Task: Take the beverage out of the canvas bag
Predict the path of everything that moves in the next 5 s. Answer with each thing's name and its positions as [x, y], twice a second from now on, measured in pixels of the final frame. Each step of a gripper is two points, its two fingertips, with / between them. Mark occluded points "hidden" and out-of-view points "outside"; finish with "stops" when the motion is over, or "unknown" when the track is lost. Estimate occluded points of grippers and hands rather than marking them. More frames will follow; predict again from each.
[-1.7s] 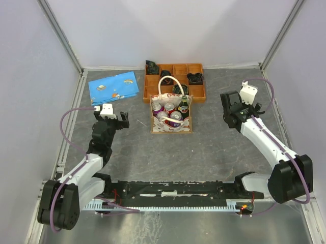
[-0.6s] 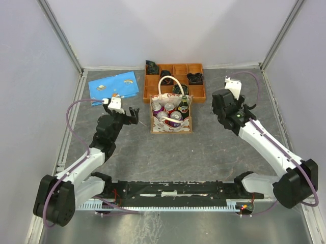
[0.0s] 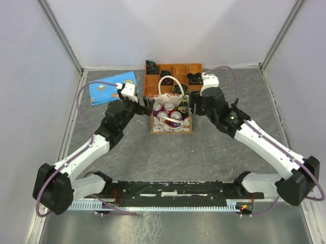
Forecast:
purple soda can: [175, 118] [175, 118] [175, 118] [175, 118] [175, 118] [175, 118] [177, 114] [179, 109] [185, 101] hidden hidden
robot's left gripper: [138, 94]/[154, 99] [148, 98]/[162, 105] [148, 101]/[162, 107] [150, 105]/[156, 107] [148, 105]/[153, 106] [146, 106]/[152, 108] [134, 107]/[142, 108] [130, 108]/[138, 109] [127, 110]/[134, 110] [122, 111]/[130, 111] [122, 112]/[129, 112]
robot's right gripper: [188, 104]/[203, 102] [174, 112]/[187, 108] [170, 117]/[183, 113] [171, 119]/[183, 115] [170, 120]/[183, 116] [170, 120]/[182, 116] [171, 120]/[182, 115] [171, 106]/[184, 101] [188, 87]/[203, 84] [225, 89]/[241, 90] [222, 101]/[235, 102]

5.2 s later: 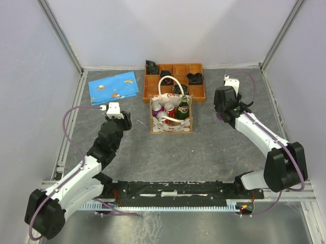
green glass bottle: [183, 109] [183, 109] [183, 109] [183, 109] [183, 109] [183, 109] [183, 109] [183, 109] [183, 109] [183, 104] [196, 87]
robot's right gripper: [219, 105]/[232, 107] [215, 110]/[228, 111] [214, 110]/[226, 112] [213, 108]/[230, 110] [194, 96]/[211, 94] [180, 98]/[195, 94] [179, 100]/[189, 96] [178, 103]/[186, 100] [179, 101]/[184, 99] [179, 95]/[185, 93] [193, 69]/[199, 67]

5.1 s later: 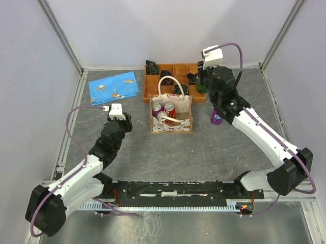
green glass bottle: [201, 82] [206, 88] [204, 96] [201, 104] [199, 108] stops
robot's left gripper: [123, 115]/[130, 115] [123, 116]/[130, 116] [124, 116]/[131, 116] [124, 116]/[131, 116] [125, 116]/[132, 116] [125, 116]/[132, 116] [125, 116]/[132, 116] [125, 116]/[131, 116] [119, 120]/[126, 119] stops
robot's right gripper: [200, 66]/[207, 64] [206, 72]/[212, 71] [199, 87]/[205, 86] [199, 95]/[205, 94] [199, 94]/[205, 94] [196, 94]/[210, 93] [192, 85]/[207, 83] [171, 89]/[184, 84] [163, 104]/[174, 99] [163, 109]/[175, 104] [164, 108]/[176, 103]

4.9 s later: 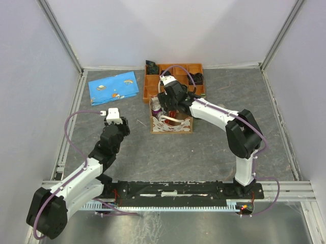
red cola can: [163, 119] [163, 119] [163, 119] [163, 119] [164, 120] [170, 123] [172, 123] stops
robot's right gripper: [164, 108]/[176, 103] [164, 107]/[176, 102] [165, 107]/[178, 103] [165, 108]/[179, 103] [163, 108]/[177, 104] [167, 116]/[178, 112] [167, 116]/[178, 111] [165, 97]/[177, 92] [193, 98]/[208, 94] [210, 122]/[224, 120] [207, 129]/[220, 128]

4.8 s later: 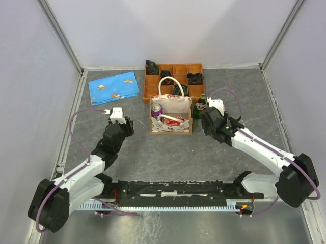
red cola can: [173, 121] [173, 121] [173, 121] [173, 121] [173, 121] [173, 121] [173, 122] [172, 122] [173, 122] [175, 116] [182, 109]
robot's right gripper: [207, 129]/[221, 128] [206, 132]/[219, 132] [206, 134]/[219, 134] [202, 131]/[219, 131] [201, 105]/[219, 105] [168, 107]/[180, 101] [165, 126]/[177, 117] [164, 131]/[176, 122] [165, 131]/[174, 124] [167, 117]/[177, 109] [173, 112]/[184, 104]

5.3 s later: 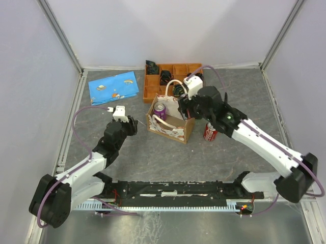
red cola can: [186, 108] [195, 107] [202, 104] [196, 88] [198, 60] [197, 53] [196, 55] [194, 56] [190, 58] [185, 60] [183, 61]
robot's left gripper: [130, 120]/[137, 120] [135, 120]/[142, 121] [149, 117]/[158, 124] [159, 91]/[168, 102] [168, 85]/[174, 98] [168, 72]/[176, 86] [176, 65]/[183, 81] [178, 57]/[186, 74] [181, 55]/[189, 74] [180, 54]/[189, 73] [178, 52]/[187, 69]
robot's right gripper: [179, 109]/[191, 101] [187, 113]/[200, 105] [192, 107]/[205, 104] [188, 84]/[197, 82] [200, 51]/[196, 55] [201, 47]/[191, 48] [199, 49]/[189, 50] [197, 51]/[186, 52] [193, 53]/[183, 54] [189, 54]/[179, 57] [187, 55]/[177, 58]

